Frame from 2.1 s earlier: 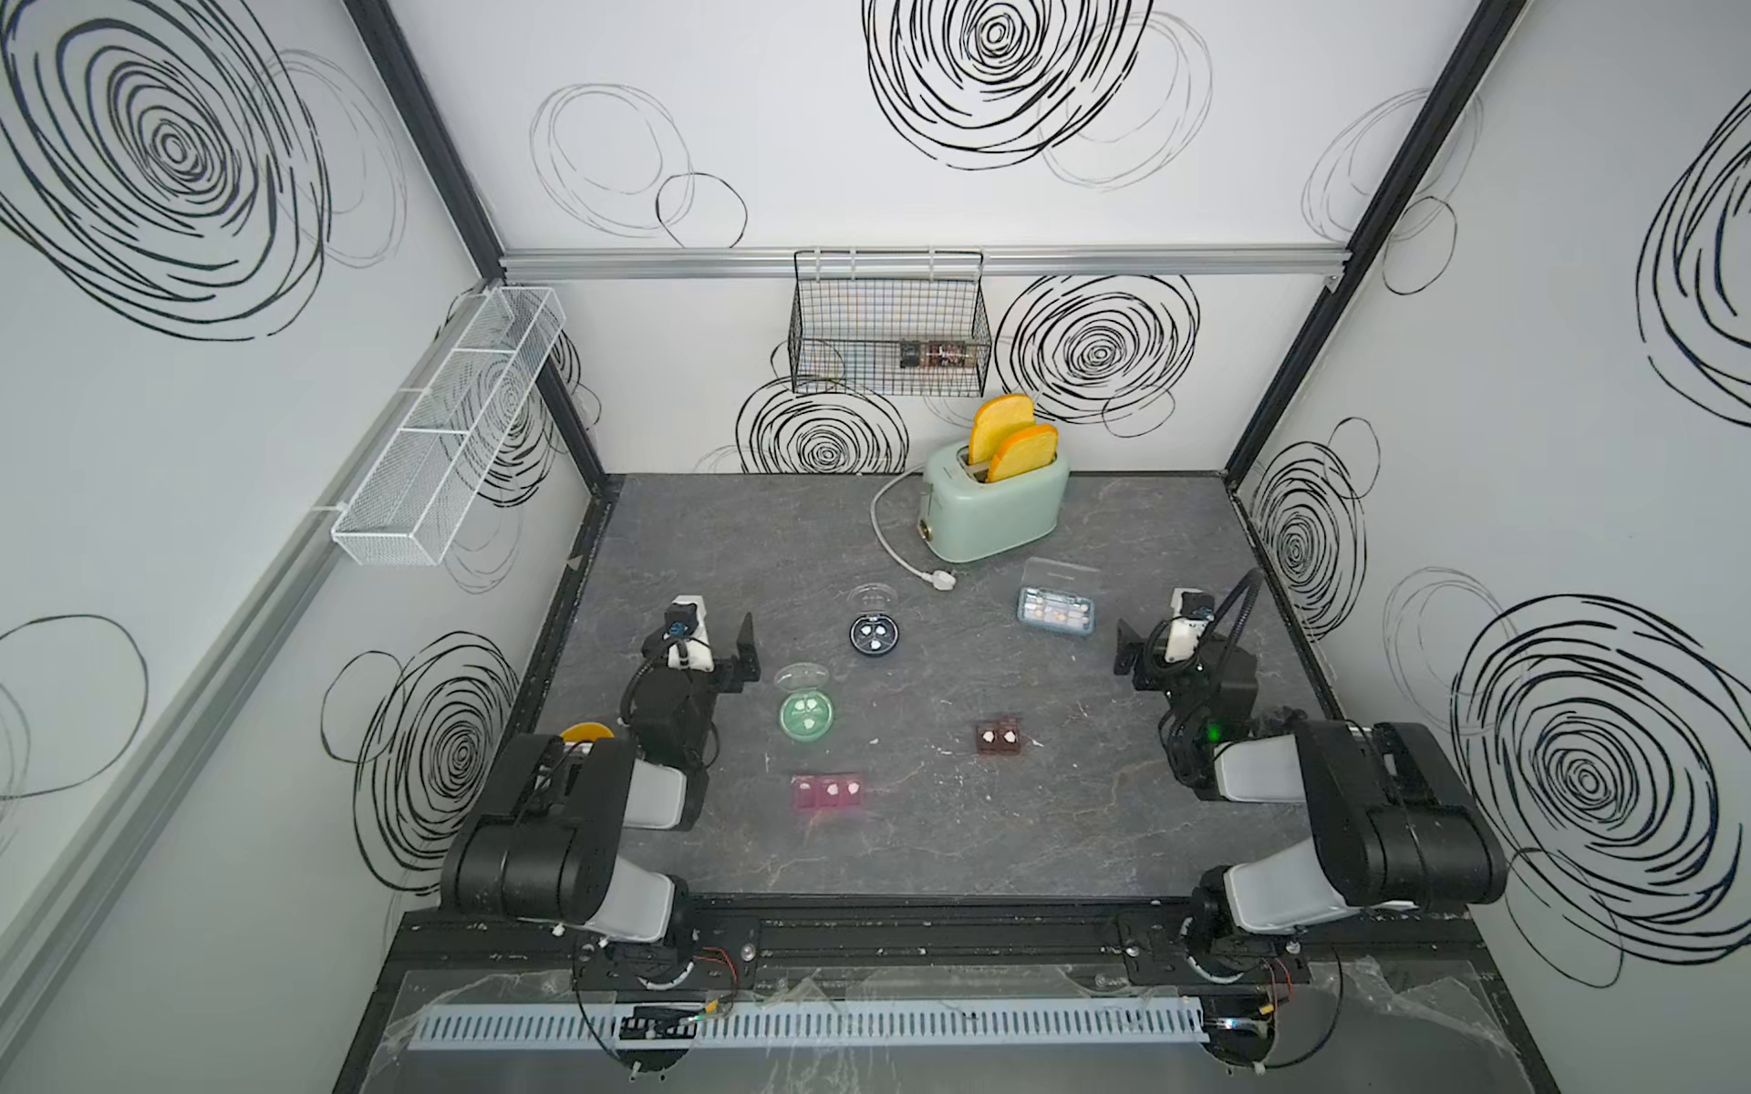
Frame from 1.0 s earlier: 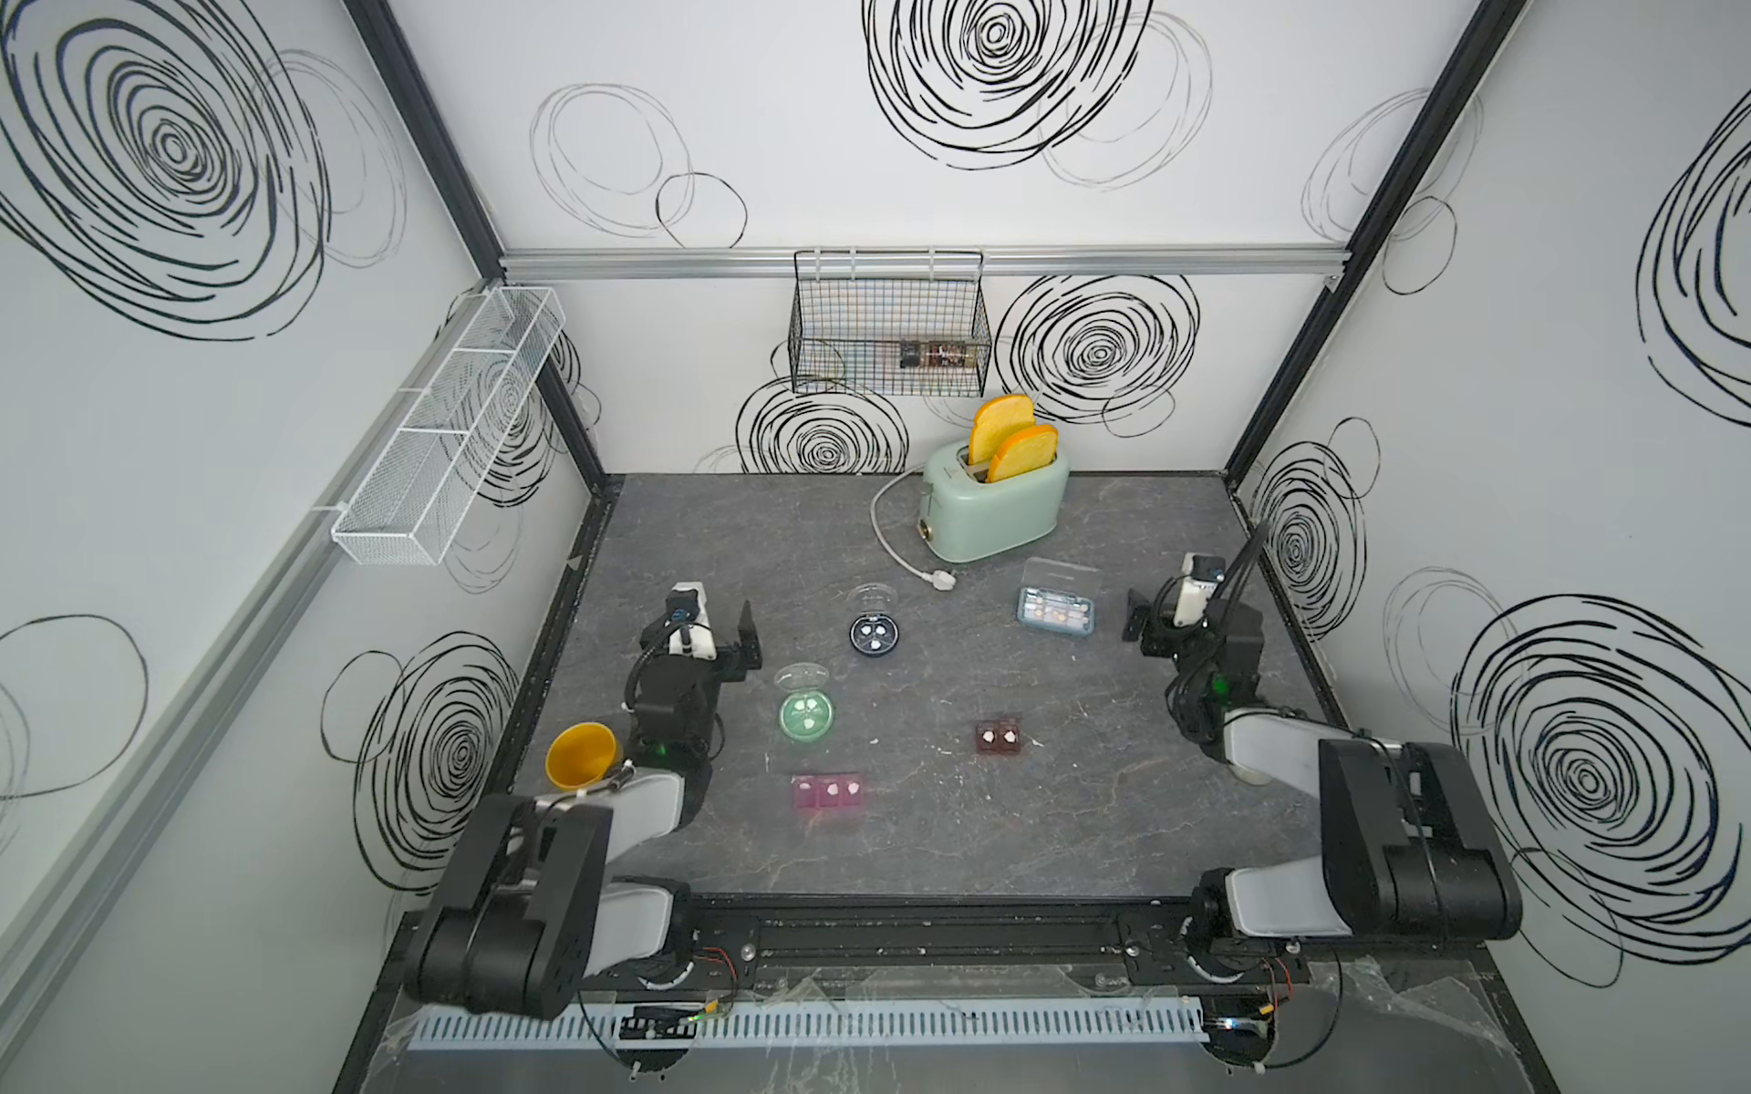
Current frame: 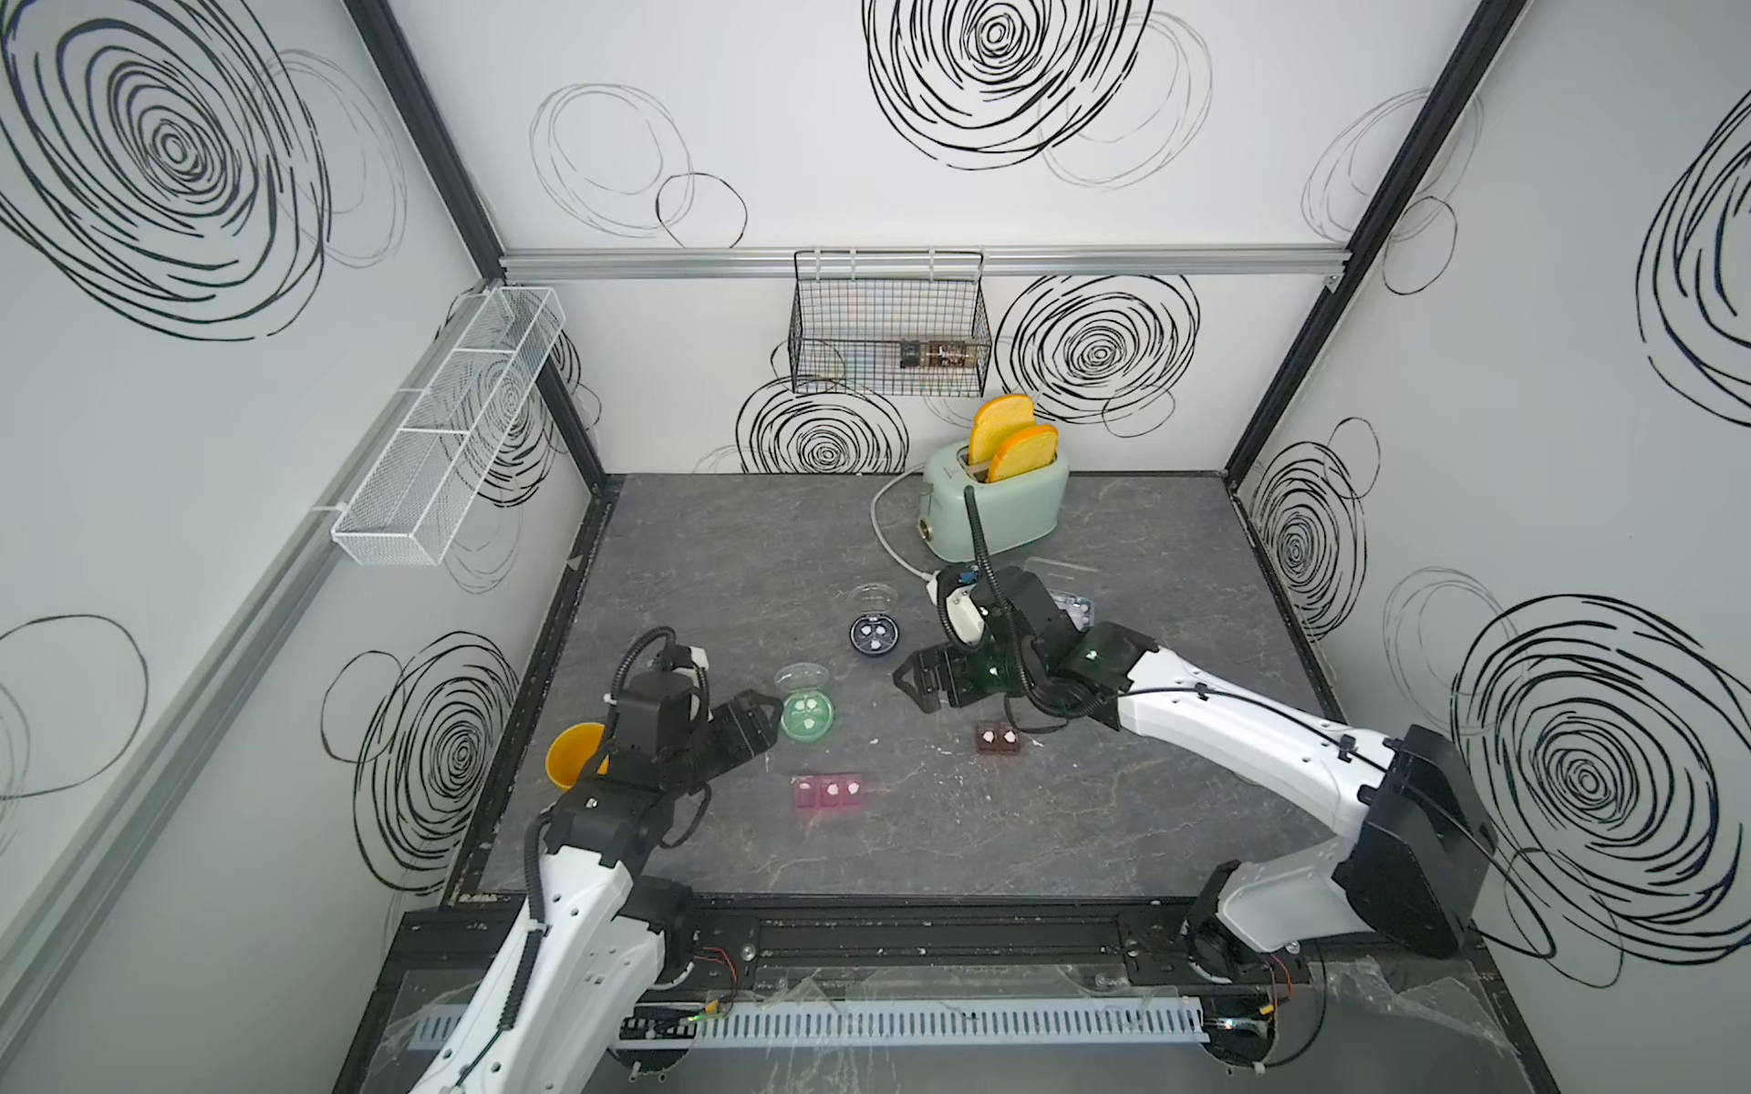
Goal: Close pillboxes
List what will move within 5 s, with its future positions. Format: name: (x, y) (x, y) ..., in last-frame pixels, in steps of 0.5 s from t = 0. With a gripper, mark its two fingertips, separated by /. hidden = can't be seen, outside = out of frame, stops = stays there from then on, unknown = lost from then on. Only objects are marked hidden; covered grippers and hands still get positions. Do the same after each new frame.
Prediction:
pink pillbox: (826, 790) (826, 790) (826, 790) (835, 790) (858, 777) (877, 763) stops
left gripper: (783, 700)/(777, 728) (783, 769)/(780, 790) (791, 782)/(791, 801) (810, 779)/(807, 801) (836, 772)/(838, 795) (852, 754)/(854, 782) (845, 752)/(840, 782) (845, 752)/(840, 782) (853, 750)/(848, 776) stops
right gripper: (895, 676)/(925, 711) (900, 665)/(938, 695) (958, 621)/(993, 648) (960, 629)/(999, 656) (935, 665)/(972, 691) (896, 707)/(930, 731) (889, 717)/(916, 733) (884, 728)/(911, 738) (886, 731)/(911, 742) stops

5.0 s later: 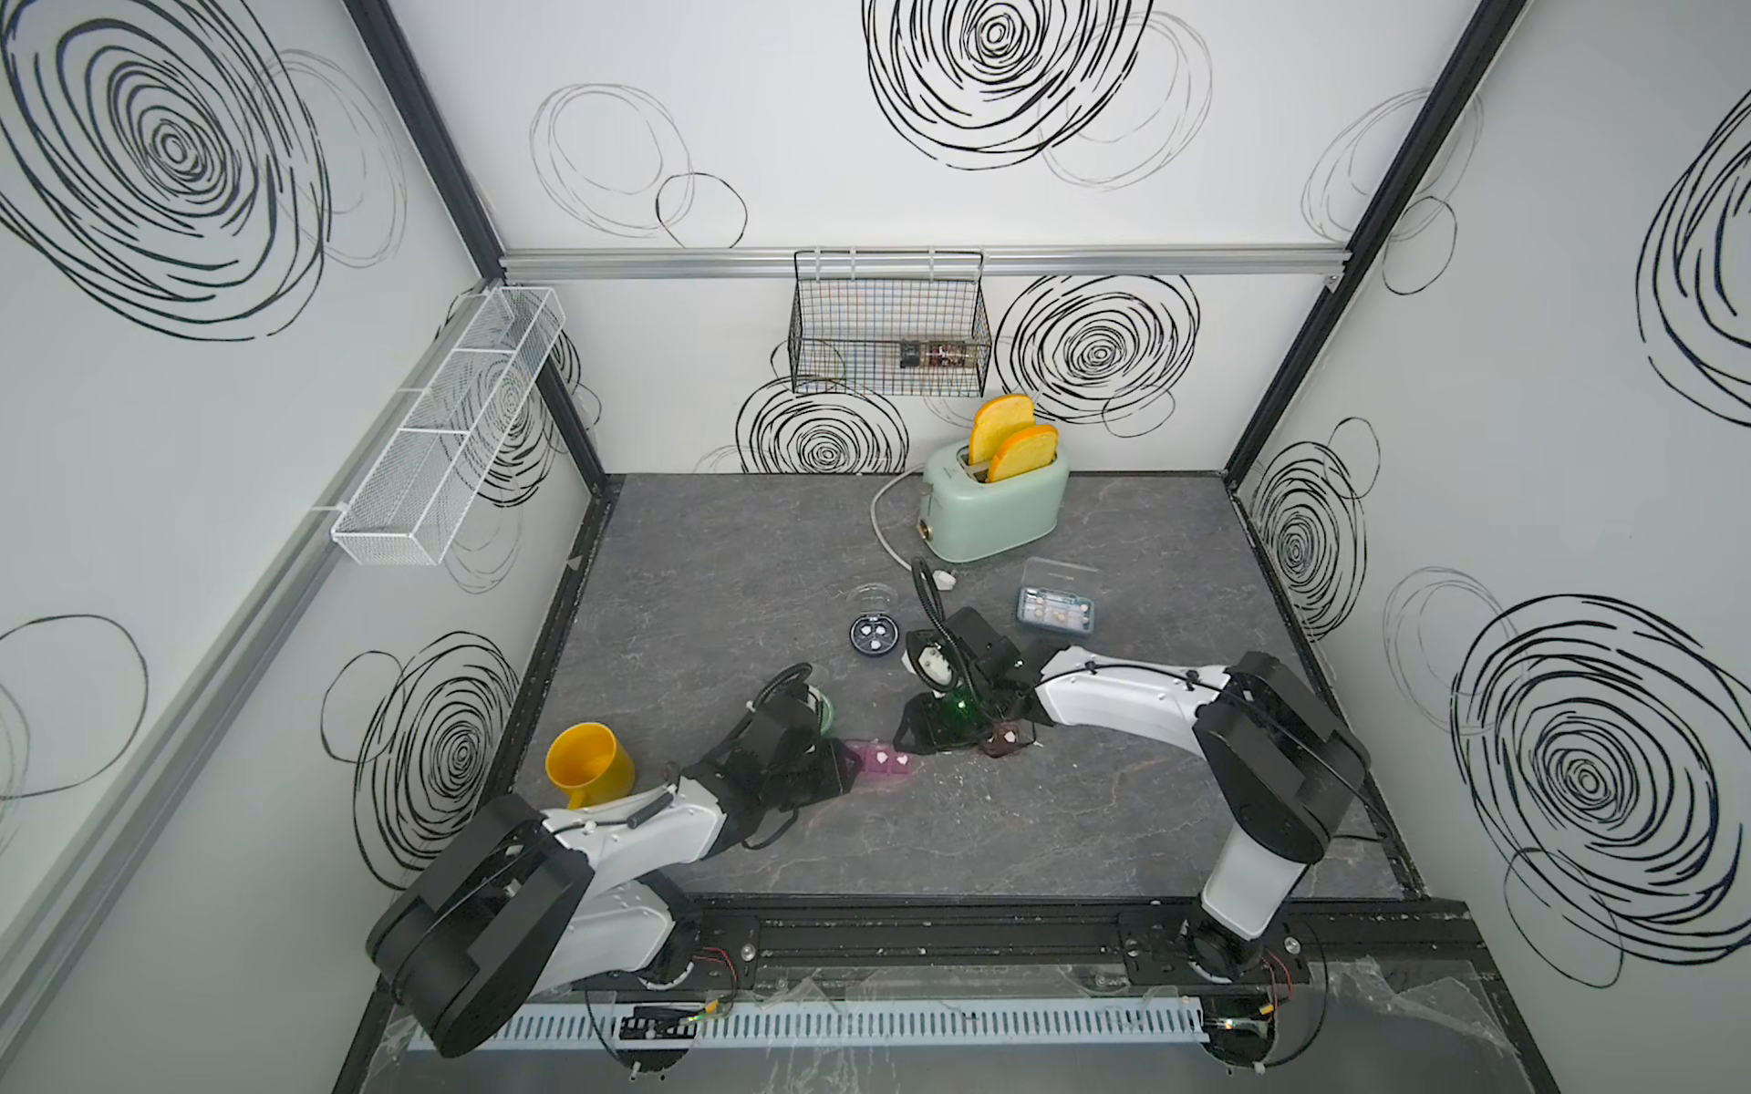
right gripper: (895, 741)/(914, 752) (897, 747)/(916, 758) (897, 751)/(916, 760) (897, 752)/(916, 760) (896, 752)/(915, 759) (895, 752)/(913, 758) (894, 753)/(910, 759) (886, 763)/(902, 767) (876, 783)/(890, 785) stops

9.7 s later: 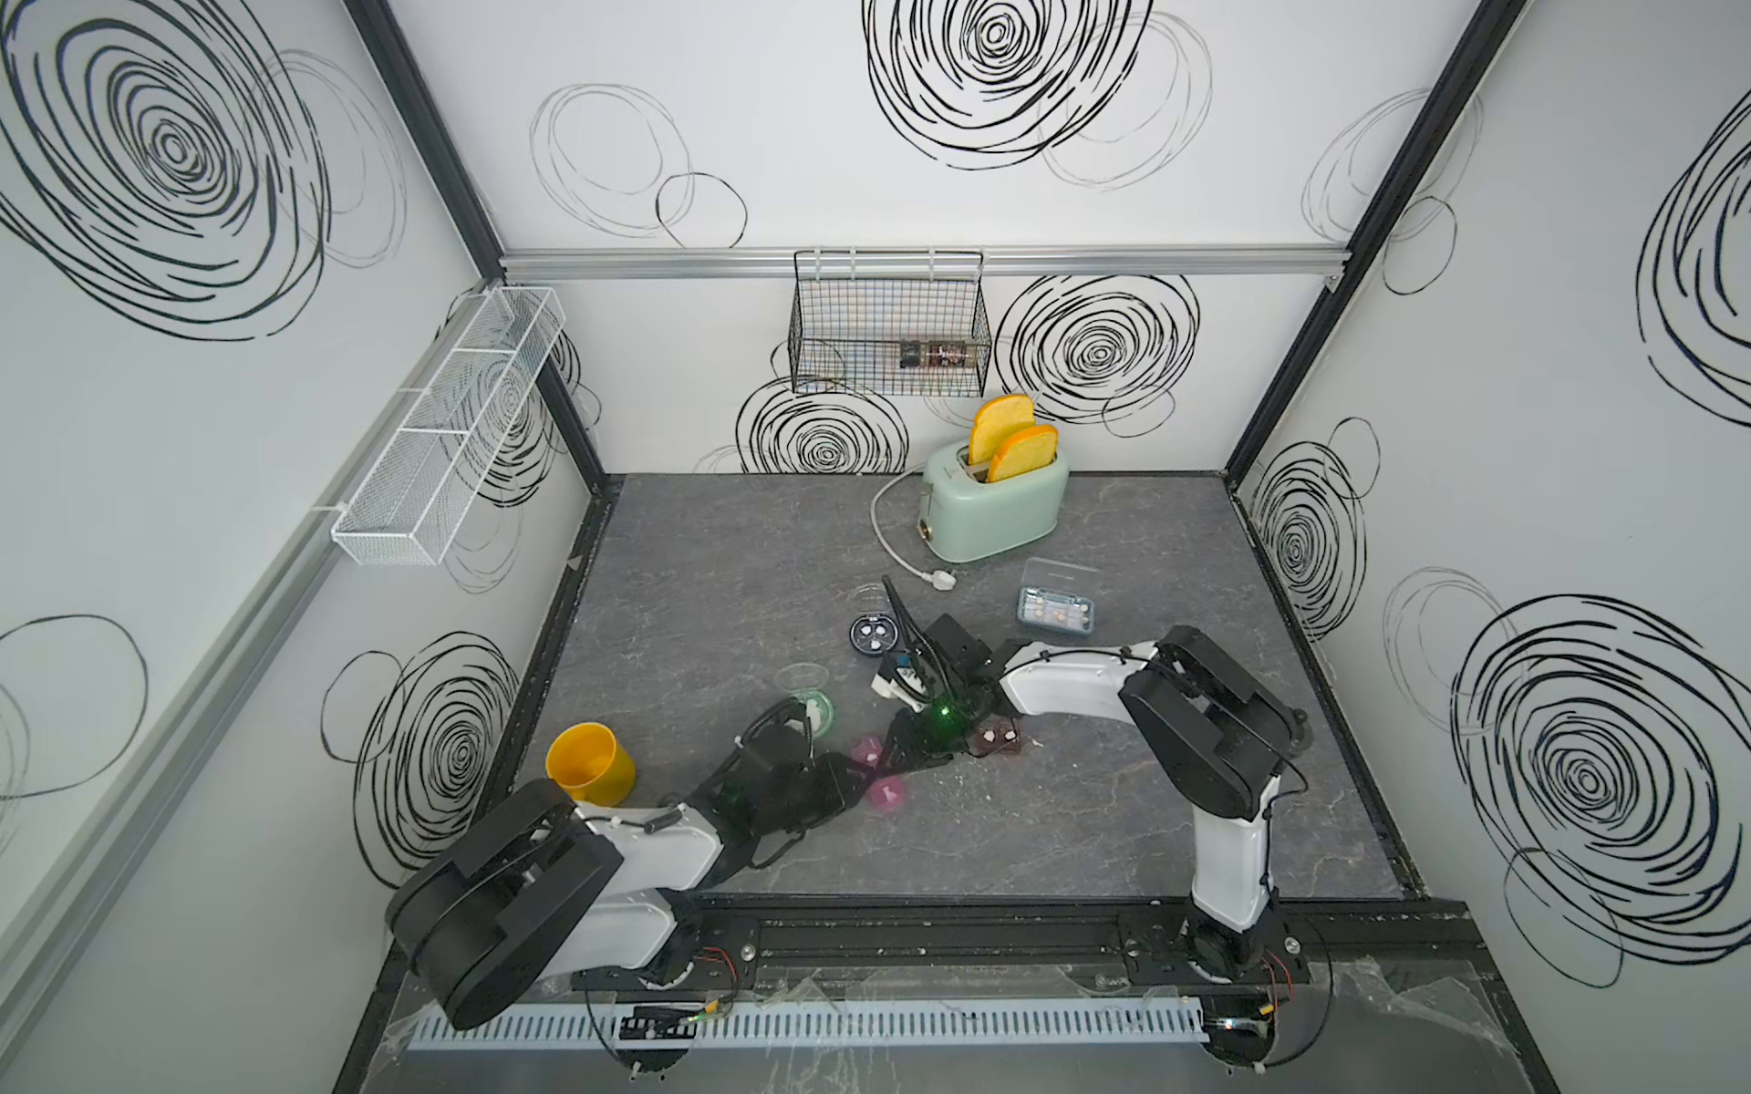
left gripper: (875, 771)/(870, 782) (878, 766)/(873, 777) (878, 766)/(873, 777) (878, 748)/(870, 763) (875, 724)/(864, 743) (869, 727)/(861, 749) (867, 738)/(862, 767) (865, 741)/(856, 771) stops
right gripper: (878, 769)/(889, 771) (878, 763)/(892, 766) (878, 763)/(892, 766) (878, 760)/(893, 765) (880, 744)/(897, 750) (877, 736)/(894, 736) (866, 752)/(883, 744) stops

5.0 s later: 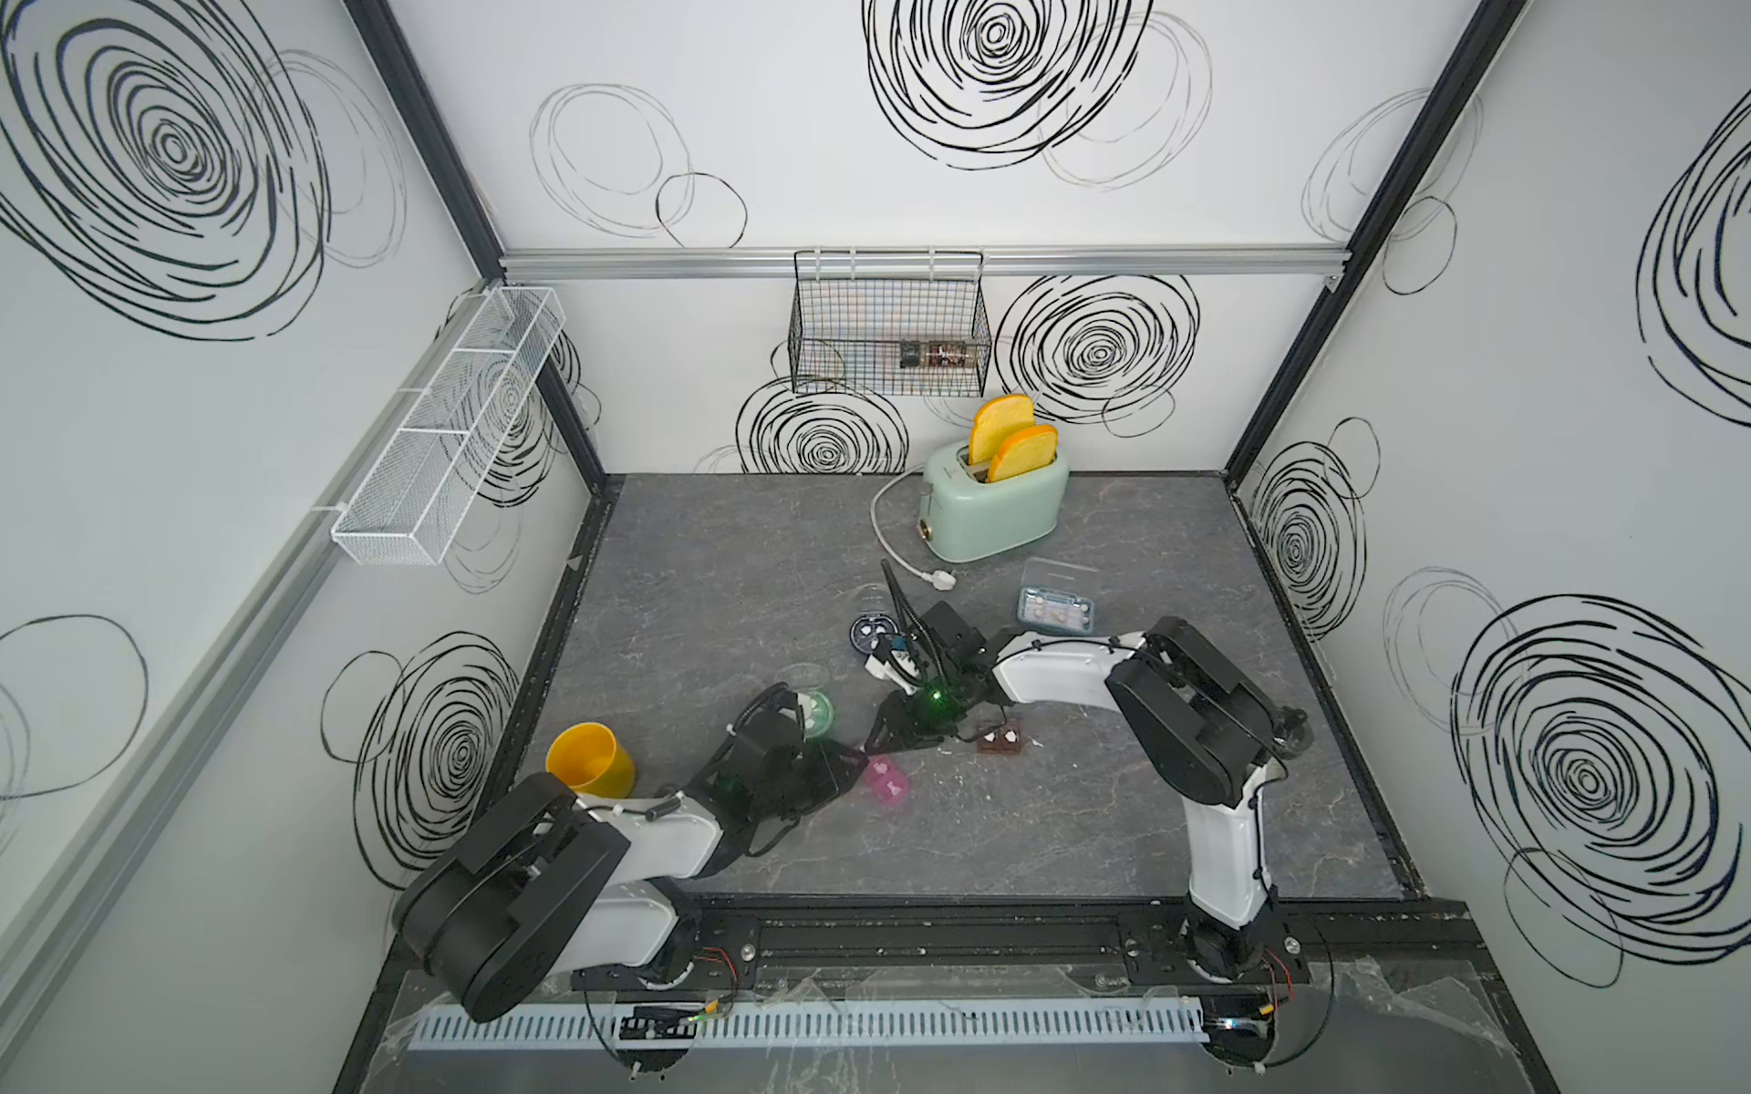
left gripper: (867, 755)/(859, 771) (867, 752)/(856, 774) (871, 748)/(860, 772) (896, 737)/(886, 761) (936, 722)/(928, 744) (977, 733)/(971, 753) (987, 742)/(982, 757) stops
right gripper: (865, 752)/(878, 752) (865, 752)/(878, 752) (865, 746)/(880, 748) (920, 707)/(943, 716) (1012, 645)/(1045, 665) (1019, 696)/(1047, 710) (1012, 712)/(1037, 724) (1008, 720)/(1029, 731) (1006, 726)/(1024, 737) stops

